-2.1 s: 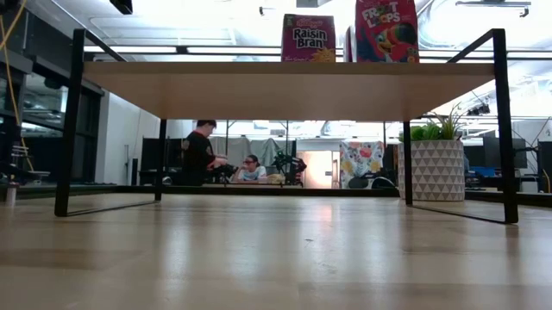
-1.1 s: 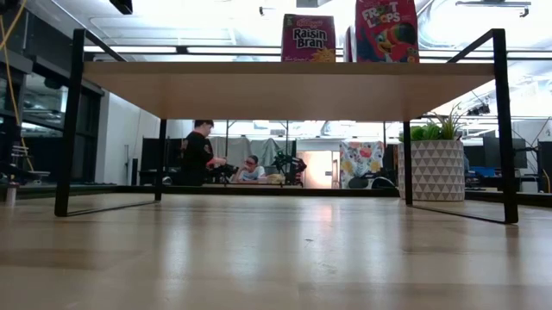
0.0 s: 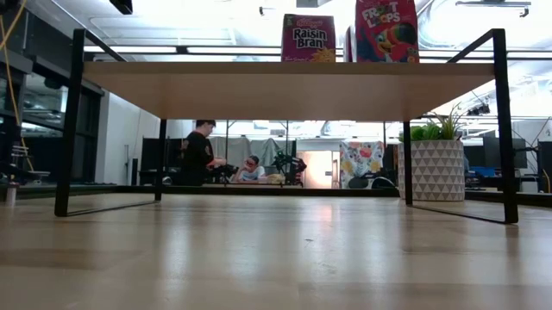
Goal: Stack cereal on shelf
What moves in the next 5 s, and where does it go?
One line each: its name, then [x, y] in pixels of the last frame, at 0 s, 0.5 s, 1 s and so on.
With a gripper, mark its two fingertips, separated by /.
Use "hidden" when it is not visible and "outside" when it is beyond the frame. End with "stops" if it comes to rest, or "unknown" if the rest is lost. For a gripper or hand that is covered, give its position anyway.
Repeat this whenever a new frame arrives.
yellow Pops cereal box: hidden hidden [240, 0] [239, 12] [241, 23] [246, 27] [249, 29] [249, 29] [249, 29] [240, 30] [228, 30]
robot's right gripper: outside outside outside outside/[247, 5] [241, 9]/[247, 19] outside/[233, 12] outside outside [293, 44]/[293, 44] [278, 39]/[278, 39] [264, 47]/[264, 47]

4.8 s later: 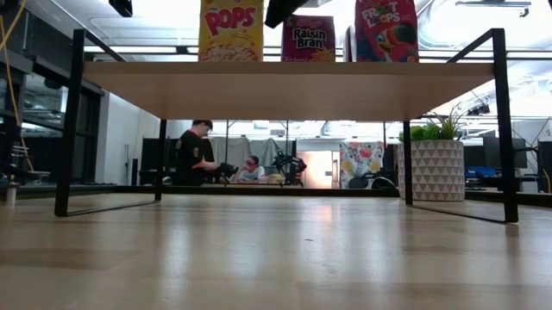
yellow Pops cereal box: [231, 30] [223, 29] [223, 29] [223, 29] [223, 29] [224, 31] [226, 33] [230, 39] [233, 44] [233, 47] [234, 49]
robot's left gripper: outside outside outside outside outside [221, 15]/[221, 15] [231, 36]/[231, 36] [238, 59]/[238, 59] [237, 66]/[237, 66] [235, 74]/[235, 74] [234, 78]/[234, 78]
robot's right gripper: [269, 40]/[269, 40] [267, 53]/[267, 53] [290, 15]/[290, 15] outside outside outside outside stops

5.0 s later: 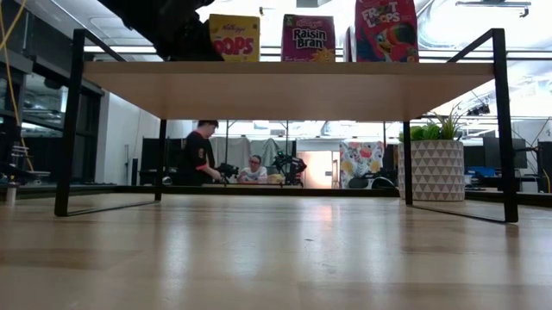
robot's left gripper: [234, 78]/[234, 78] [229, 84]/[229, 84] outside outside outside outside outside outside outside outside outside

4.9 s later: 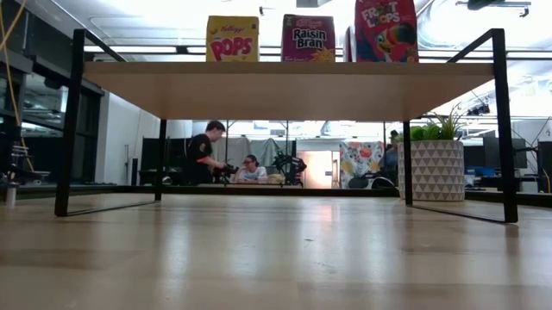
purple Raisin Bran cereal box: hidden hidden hidden hidden hidden hidden hidden hidden [295, 0] [303, 12] [292, 19]

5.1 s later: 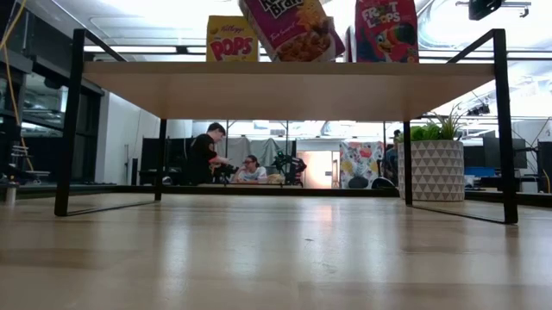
purple Raisin Bran cereal box: [289, 21] [289, 21] [288, 22] [295, 19] [322, 24] [330, 26] stops
robot's right gripper: outside outside outside outside outside outside outside outside outside [375, 29]/[375, 29] [363, 37]/[363, 37]

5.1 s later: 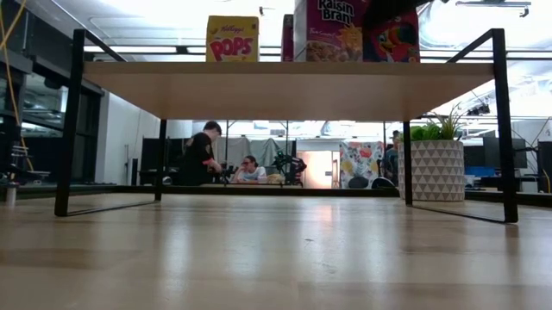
purple Raisin Bran cereal box: [328, 26] [319, 26] stops
robot's right gripper: [358, 37]/[358, 37] [348, 34]/[348, 34] [365, 25]/[365, 25] outside [298, 20]/[298, 20] [286, 36]/[286, 36] outside [395, 29]/[395, 29] [388, 42]/[388, 42] [393, 24]/[393, 24] outside

